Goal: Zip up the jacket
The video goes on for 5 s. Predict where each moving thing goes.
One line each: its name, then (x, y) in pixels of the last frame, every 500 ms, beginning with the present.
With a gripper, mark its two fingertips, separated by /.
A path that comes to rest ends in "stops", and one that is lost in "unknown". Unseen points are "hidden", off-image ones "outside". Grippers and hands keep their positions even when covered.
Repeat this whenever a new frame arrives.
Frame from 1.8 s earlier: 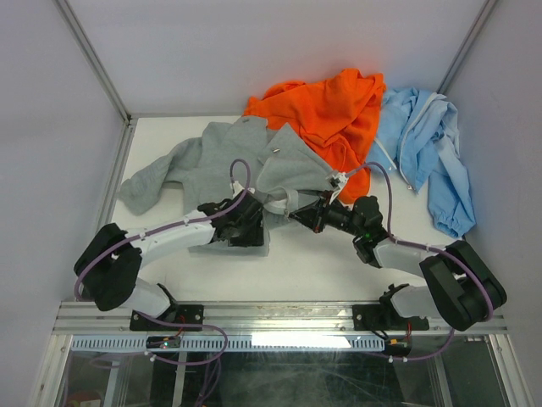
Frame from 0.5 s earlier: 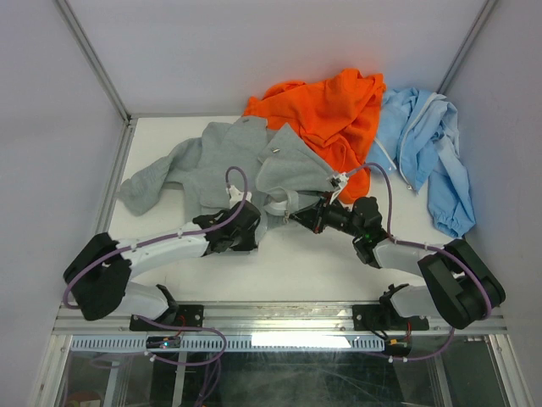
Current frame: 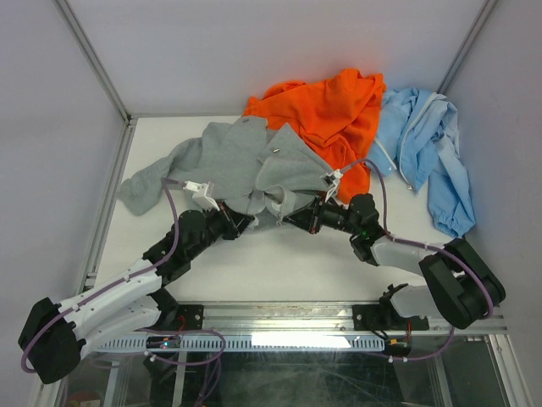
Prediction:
robot's left gripper: (253, 216)/(253, 216) (240, 205)/(240, 205) (252, 208)/(252, 208) (253, 207)/(253, 207) (253, 207)/(253, 207) (253, 207)/(253, 207) (253, 211)/(253, 211) (254, 213)/(254, 213) (252, 217)/(252, 217) (260, 219)/(260, 219) (262, 214)/(262, 214)
robot's right gripper: (283, 217)/(283, 217) (289, 203)/(289, 203) (272, 219)/(272, 219) (264, 222)/(264, 222) (264, 219)/(264, 219) (263, 216)/(263, 216) (264, 219)/(264, 219) (263, 217)/(263, 217) (261, 217)/(261, 217) (266, 218)/(266, 218) (269, 215)/(270, 215)

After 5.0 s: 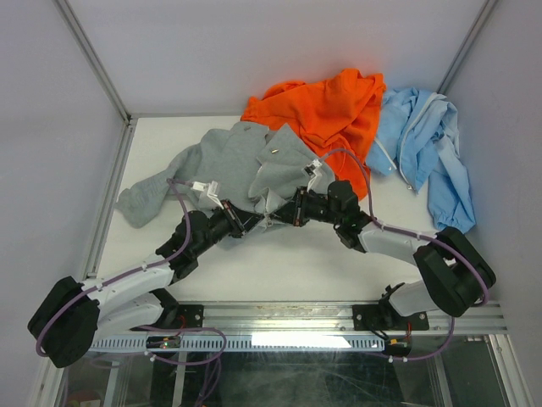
grey zip jacket: (234, 176) (235, 178) (235, 178) (235, 178) (235, 178) (235, 178) (235, 178) (235, 178) (235, 178) (235, 179) (235, 190)
robot's left gripper: (263, 215)/(263, 215) (264, 219)/(264, 218) (265, 222)/(265, 222) (266, 224)/(266, 224) (266, 224)/(266, 224) (266, 224)/(266, 224) (265, 224)/(265, 224) (266, 225)/(266, 225) (266, 227)/(266, 227) (265, 230)/(265, 230) (254, 262)/(254, 262)
robot's right gripper: (269, 215)/(269, 215) (278, 216)/(287, 208) (273, 244)/(279, 226) (269, 239)/(274, 223) (271, 232)/(276, 218) (272, 232)/(273, 227) (270, 230)/(270, 228) (269, 228)/(271, 223) (269, 225)/(270, 223) (269, 212)/(269, 212) (269, 176)/(269, 176)

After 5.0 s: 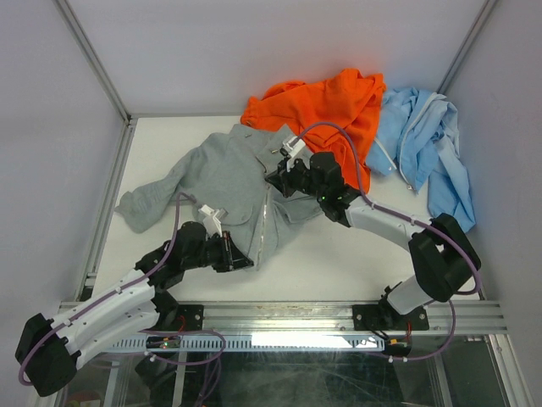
grey zip jacket: (235, 191) (237, 199) (237, 200) (239, 203) (243, 209) (245, 213) (246, 214) (247, 214) (245, 217) stops
robot's left gripper: (252, 263)/(253, 263) (247, 222)/(258, 221) (260, 215)/(263, 215) (259, 239)/(259, 239) (247, 248)/(251, 247) (264, 193)/(279, 192) (278, 193)/(278, 193) (270, 195)/(270, 195) (272, 211)/(272, 211) (262, 226)/(268, 226) (271, 183)/(287, 183)
robot's right gripper: (267, 176)/(267, 176) (262, 197)/(262, 197) (257, 202)/(257, 202) (266, 161)/(266, 161) (281, 149)/(281, 149) (279, 162)/(279, 162) (281, 160)/(281, 160) (279, 154)/(279, 154) (262, 198)/(262, 198) (283, 209)/(283, 209) (287, 226)/(287, 226)

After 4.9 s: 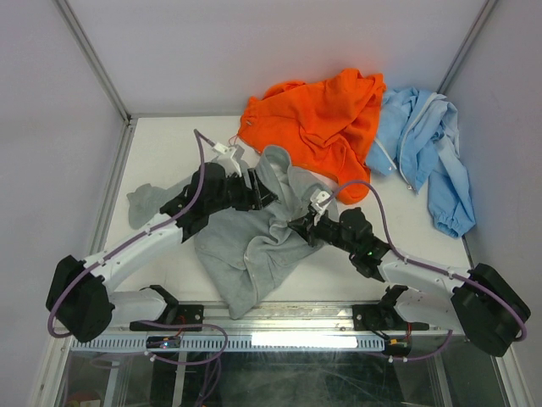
grey zip jacket: (244, 220) (244, 220) (245, 222) (246, 222) (246, 222) (246, 217) (239, 211) stops
robot's left gripper: (262, 196)/(276, 197) (270, 187)/(287, 187) (267, 186)/(268, 186) (253, 172)/(266, 169) (259, 180)/(273, 177) (262, 146)/(262, 146) (227, 121)/(228, 120) (225, 160)/(237, 152) (257, 193)/(271, 187) (268, 203)/(271, 202) (269, 202)/(269, 202)
robot's right gripper: (288, 224)/(288, 224) (284, 230)/(284, 230) (287, 225)/(287, 225) (291, 225)/(291, 225) (289, 228)/(289, 228) (293, 221)/(293, 221) (287, 221)/(287, 221) (284, 192)/(287, 188) (273, 177)/(284, 168) (270, 184)/(281, 175) (267, 192)/(271, 188)

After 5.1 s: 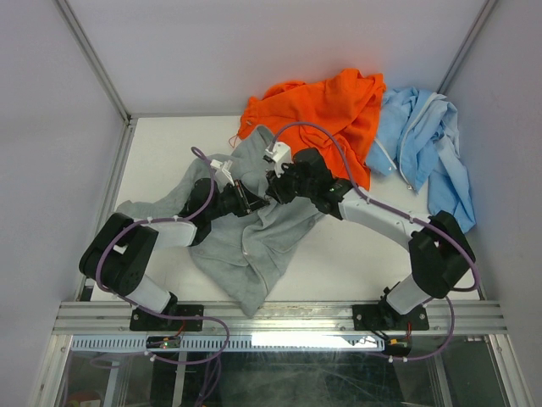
robot's left gripper: (269, 202)/(269, 202) (269, 202)/(270, 202) (269, 203)/(269, 203) (269, 204)/(269, 204) (269, 206)/(269, 206) (269, 207)/(270, 208) (269, 208)/(269, 208) (266, 205)/(266, 205) (264, 204)/(265, 204) (260, 210)/(260, 210) (259, 211)/(259, 211)
robot's right gripper: (267, 192)/(271, 187) (270, 193)/(273, 190) (265, 199)/(271, 194) (265, 197)/(270, 193) (279, 198)/(286, 193) (279, 202)/(286, 195) (276, 203)/(280, 198) (280, 198)/(280, 197) (290, 190)/(291, 190) (307, 176)/(307, 176) (282, 187)/(287, 183)

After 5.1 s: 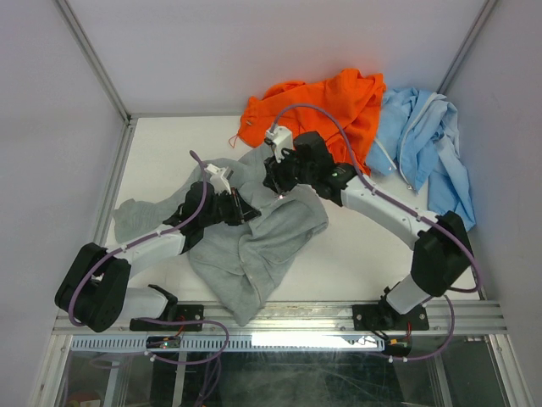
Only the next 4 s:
robot's left gripper: (259, 212)/(260, 212) (261, 217)/(262, 217) (261, 218)/(262, 218) (261, 218)/(262, 218) (261, 210)/(261, 210) (263, 208)/(263, 208) (268, 186)/(269, 186) (228, 154)/(250, 153) (151, 182)/(180, 181)
robot's right gripper: (265, 183)/(272, 176) (268, 203)/(277, 195) (279, 200)/(284, 195) (280, 203)/(281, 202) (295, 184)/(295, 184) (309, 181)/(309, 181) (314, 163)/(314, 163) (343, 148)/(368, 144) (389, 187)/(423, 190)

